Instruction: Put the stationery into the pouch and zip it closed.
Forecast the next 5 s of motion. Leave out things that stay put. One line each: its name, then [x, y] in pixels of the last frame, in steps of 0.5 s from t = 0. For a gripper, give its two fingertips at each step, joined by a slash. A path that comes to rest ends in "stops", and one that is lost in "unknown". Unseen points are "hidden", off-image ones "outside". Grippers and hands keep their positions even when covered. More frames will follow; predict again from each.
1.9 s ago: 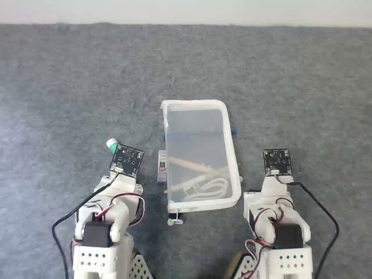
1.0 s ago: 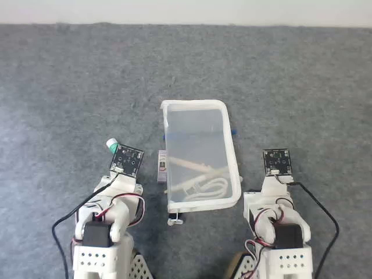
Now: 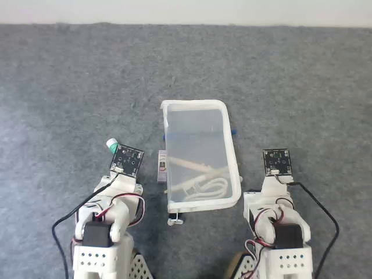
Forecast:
translucent white zipper pouch: [199, 156] [199, 156] [199, 156] [199, 156] [199, 156] [199, 156] [199, 156] [199, 156] [189, 138] [184, 127] [181, 119]
cream pen: [199, 178] [199, 178] [199, 178] [199, 178] [199, 178] [199, 178] [199, 178] [199, 178] [198, 177] [197, 174] [196, 171]
right gripper: [270, 171]/[265, 171] [270, 171]/[265, 171] [270, 171]/[265, 171] [264, 171]/[254, 174] [257, 172]/[241, 179] [247, 175]/[227, 185] [225, 188]/[210, 200] [222, 197]/[208, 208] [223, 177]/[206, 186] [220, 164]/[204, 172] [217, 154]/[202, 162]

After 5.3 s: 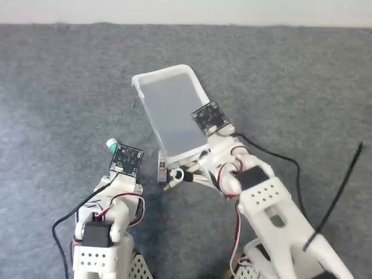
right gripper: [215, 148]/[201, 156] [205, 156]/[192, 166] [195, 165]/[183, 177] [193, 172]/[182, 182] [193, 173]/[183, 183] [196, 173]/[189, 181] [196, 173]/[188, 182] [195, 173]/[186, 183] [190, 177]/[183, 185] [188, 179]/[184, 185] [190, 177]/[186, 182]

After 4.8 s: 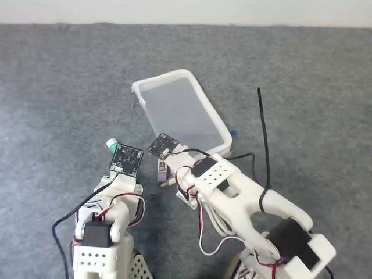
translucent white zipper pouch: [181, 119] [183, 117] [185, 113] [184, 108] [183, 103] [182, 100] [182, 100] [182, 99] [180, 101] [177, 99] [176, 97]
left gripper: [126, 164]/[130, 166] [126, 164]/[130, 166] [126, 164]/[130, 166] [123, 154]/[134, 156] [120, 143]/[137, 147] [122, 135]/[144, 140] [128, 130]/[154, 136] [133, 124]/[163, 131] [138, 121]/[167, 130] [134, 120]/[161, 125] [133, 124]/[156, 127]
right gripper: [188, 179]/[184, 184] [192, 174]/[188, 180] [194, 164]/[189, 169] [190, 154]/[185, 159] [186, 145]/[181, 150] [184, 142]/[179, 146] [184, 143]/[178, 147] [183, 144]/[178, 148] [179, 147]/[173, 151] [177, 148]/[172, 152] [182, 144]/[177, 149]

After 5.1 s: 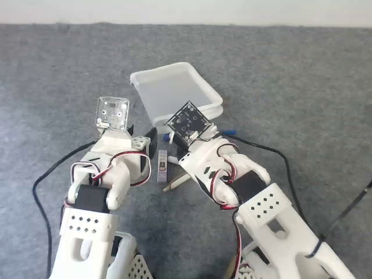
translucent white zipper pouch: [176, 96] [178, 96] [178, 96] [178, 96] [175, 100] [166, 103] [155, 104] [152, 103] [151, 103] [157, 104] [163, 107]
left gripper: [133, 125]/[155, 128] [131, 122]/[160, 125] [138, 123]/[167, 129] [140, 124]/[166, 129] [136, 123]/[148, 126] [123, 123]/[127, 124] [109, 124]/[114, 124] [108, 124]/[112, 124] [107, 124]/[111, 124] [105, 124]/[123, 125] [108, 124]/[135, 126]
right gripper: [184, 143]/[178, 148] [181, 145]/[176, 149] [181, 145]/[176, 149] [181, 145]/[176, 149] [180, 145]/[175, 150] [187, 142]/[182, 147] [201, 136]/[195, 140] [215, 131]/[210, 136] [228, 126]/[223, 131] [227, 128]/[221, 132] [224, 131]/[218, 136]

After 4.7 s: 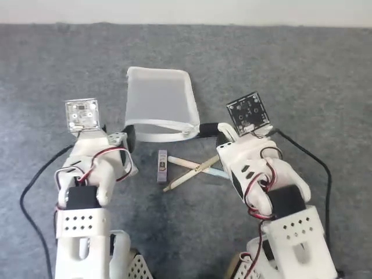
translucent white zipper pouch: [161, 105] [164, 108] [162, 111] [155, 114] [141, 115] [134, 115] stops
left gripper: [105, 124]/[131, 125] [110, 124]/[137, 127] [116, 125]/[134, 128] [116, 127]/[123, 128] [106, 128]/[110, 128] [100, 128]/[105, 128] stops
right gripper: [225, 129]/[219, 133] [223, 133]/[217, 137] [221, 135]/[214, 139] [231, 130]/[216, 138] [240, 127]/[219, 137] [241, 128]/[219, 135] [239, 130]/[218, 132] [238, 131]/[217, 129] [234, 135]/[216, 126] [231, 137]/[214, 125] [228, 137]/[214, 125]

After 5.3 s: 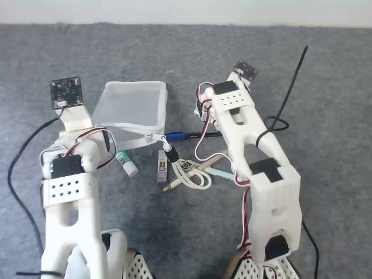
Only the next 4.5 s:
translucent white zipper pouch: [131, 115] [131, 115] [131, 115] [131, 115] [130, 114] [128, 112] [126, 111] [132, 107] [137, 102] [142, 96]
blue and black marker: [200, 135] [200, 135] [203, 138] [207, 140] [211, 141] [216, 141] [221, 141] stops
left gripper: [98, 128]/[103, 128] [98, 128]/[103, 128] [98, 128]/[103, 128] [98, 128]/[103, 128] [97, 126]/[101, 126] [93, 119]/[97, 119] [89, 112]/[94, 112] [91, 107]/[96, 107] [97, 96]/[102, 96] [104, 92]/[108, 91]
right gripper: [226, 138]/[214, 126] [225, 138]/[221, 130] [228, 135]/[224, 128] [232, 133]/[228, 127] [235, 130]/[231, 124] [238, 125]/[233, 120] [241, 120]/[235, 116] [242, 119]/[237, 115] stops

